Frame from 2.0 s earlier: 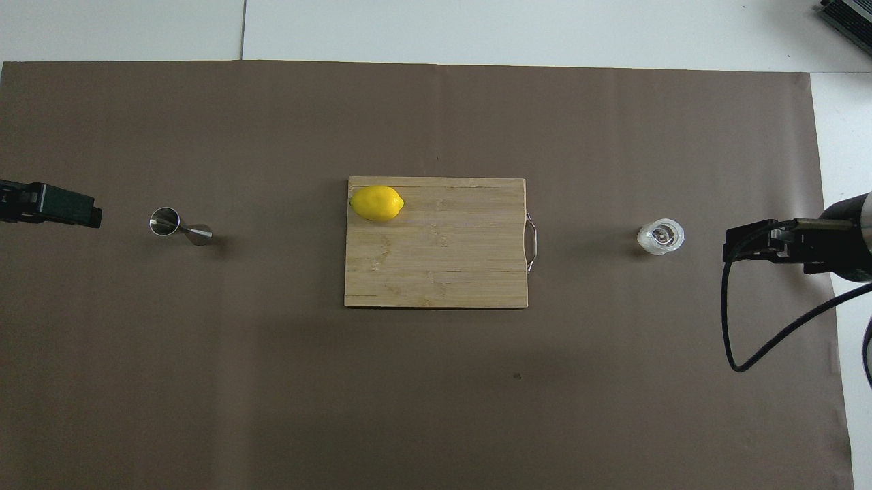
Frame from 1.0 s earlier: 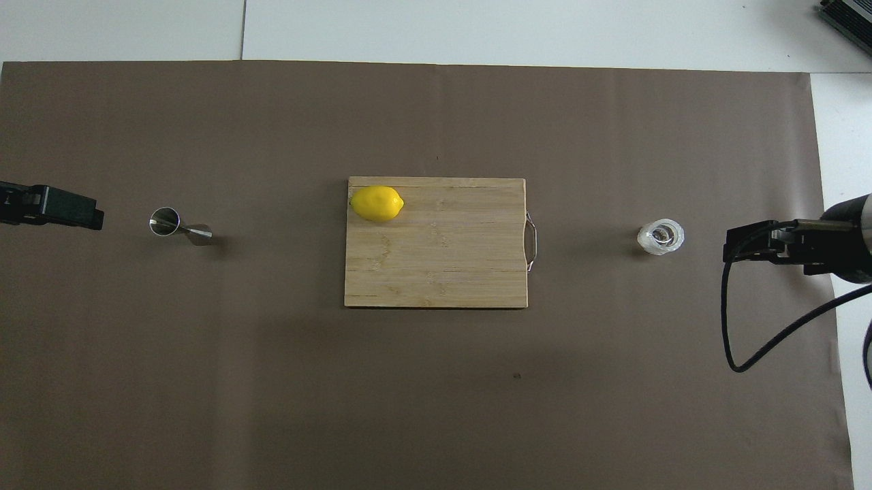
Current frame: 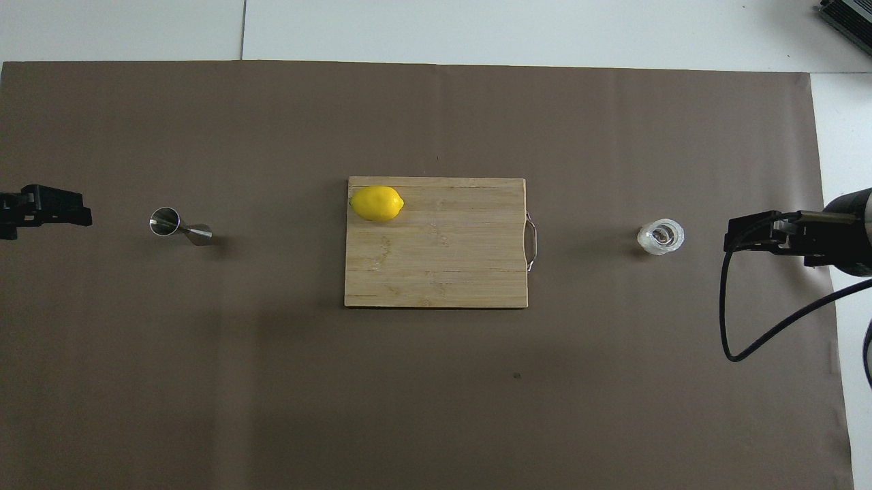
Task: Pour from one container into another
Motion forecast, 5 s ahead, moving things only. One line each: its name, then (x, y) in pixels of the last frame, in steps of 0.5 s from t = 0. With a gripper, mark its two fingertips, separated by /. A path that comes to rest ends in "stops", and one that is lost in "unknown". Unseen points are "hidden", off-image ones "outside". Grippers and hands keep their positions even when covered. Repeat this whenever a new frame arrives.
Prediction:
robot's left gripper: (82, 217)/(11, 231) (69, 216)/(8, 252) (86, 203)/(70, 264) (116, 198)/(126, 254) (126, 205)/(149, 248) (147, 196)/(171, 239) (158, 199)/(183, 241) (155, 199)/(180, 240) (157, 199)/(180, 236) (166, 205)/(180, 227) (166, 202)/(180, 223)
robot's right gripper: (806, 256)/(730, 243) (803, 258)/(728, 245) (802, 266)/(727, 253) (800, 269)/(726, 256) (799, 270)/(724, 257) (797, 274)/(722, 262) stops

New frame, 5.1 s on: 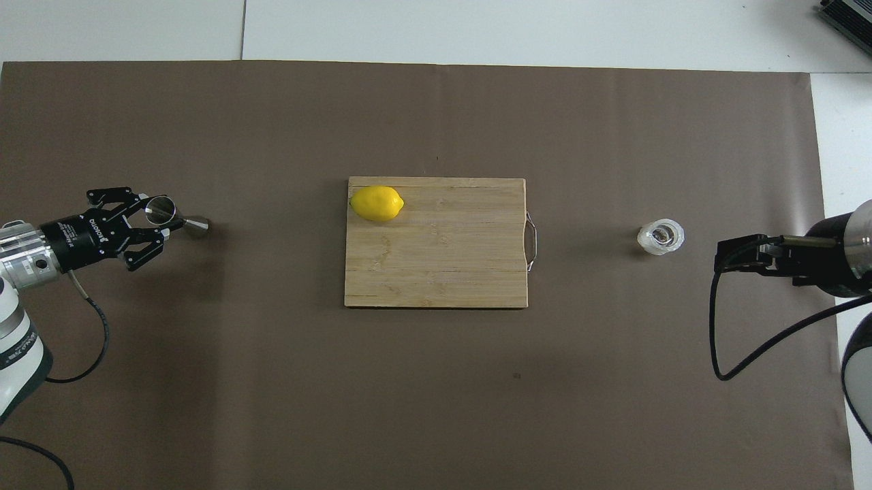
steel jigger: (176, 216) (217, 179) (340, 166) (418, 193) (452, 223) (467, 226) stops
robot's left gripper: (164, 198)/(178, 219) (205, 158)/(219, 181) (324, 135)/(341, 158) (426, 177)/(448, 196) (447, 209)/(469, 225) (460, 209)/(481, 225) (456, 208)/(478, 223) (445, 203)/(482, 228) (446, 192)/(491, 222) (429, 155)/(475, 191) (385, 135)/(411, 187)
robot's right gripper: (794, 275)/(720, 263) (794, 275)/(720, 262) (792, 275)/(719, 263) (792, 275)/(718, 263) (792, 275)/(719, 263) (792, 276)/(719, 263) (791, 276)/(718, 264) (791, 276)/(718, 264) (791, 275)/(718, 264) (800, 259)/(731, 277) (817, 227)/(770, 274)

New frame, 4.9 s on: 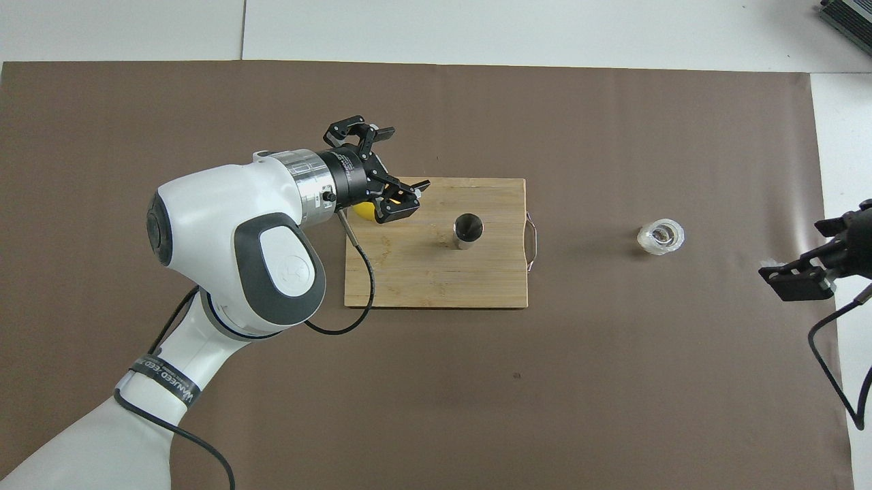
robot's left gripper: (390, 131)/(423, 179) (365, 145)/(371, 203) (342, 161)/(312, 207) (254, 181)/(200, 195) (165, 196)/(99, 200) (127, 208)/(49, 209) (123, 208)/(45, 210) (106, 215)/(27, 218) (112, 222)/(34, 225) stops
robot's right gripper: (821, 229)/(767, 273) (804, 219)/(777, 274) (760, 226)/(757, 279) (716, 230)/(722, 280) (688, 223)/(696, 271) (676, 214)/(683, 261) (671, 210)/(678, 257) (664, 213)/(671, 260) (657, 219)/(664, 265) (653, 227)/(657, 258) (651, 229)/(654, 253)

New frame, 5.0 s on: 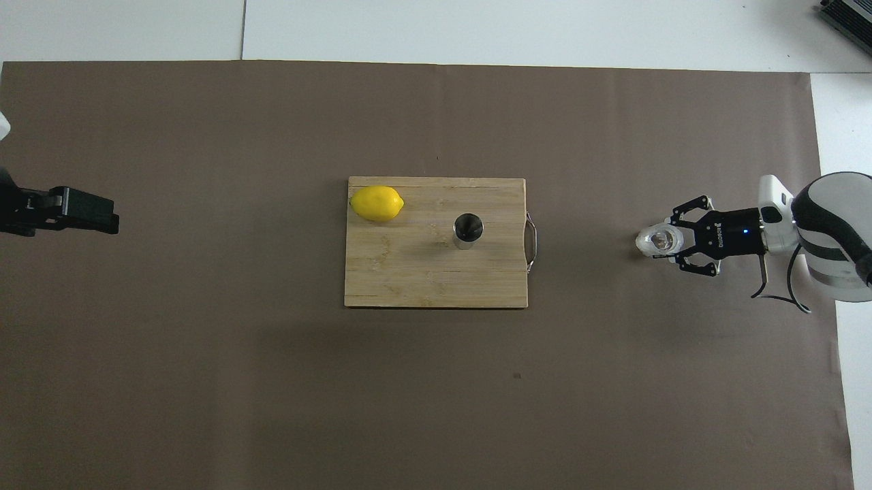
small clear glass: (659, 241) (655, 232) (643, 218) (615, 214) (575, 215) (539, 215) (516, 213) (494, 217) (486, 221) stops
robot's right gripper: (651, 228)/(654, 253) (650, 222)/(653, 247) (634, 203)/(636, 231) (611, 201)/(614, 229) (568, 205)/(573, 233) (538, 204)/(542, 232) (517, 202)/(520, 231) (501, 205)/(505, 233) stops

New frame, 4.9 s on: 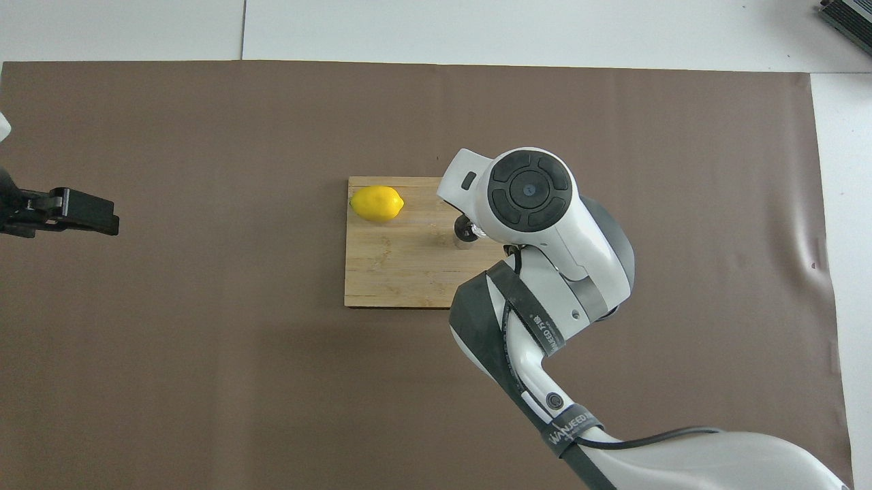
small clear glass: (486, 222) hidden hidden hidden hidden hidden hidden hidden (500, 214) (550, 202) (616, 208)
robot's right gripper: (498, 201)/(506, 229) (497, 200)/(506, 227) (490, 201)/(500, 228) (493, 198)/(503, 226) (496, 198)/(506, 226) (495, 202)/(503, 230) (500, 202)/(506, 231) (498, 204)/(503, 234) (506, 201)/(509, 230) (552, 188)/(555, 216) (622, 194)/(625, 222)

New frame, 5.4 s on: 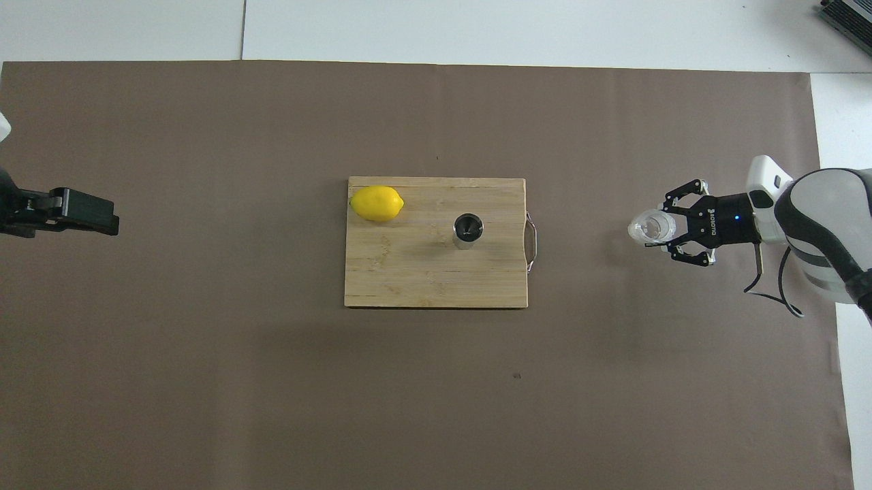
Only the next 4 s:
robot's right gripper: (645, 215)/(647, 241) (647, 226)/(649, 250) (657, 224)/(660, 262) (721, 201)/(722, 253) (779, 164)/(757, 222) (775, 150)/(734, 197) (808, 153)/(744, 177) (824, 197)/(745, 196) (821, 233)/(742, 224)

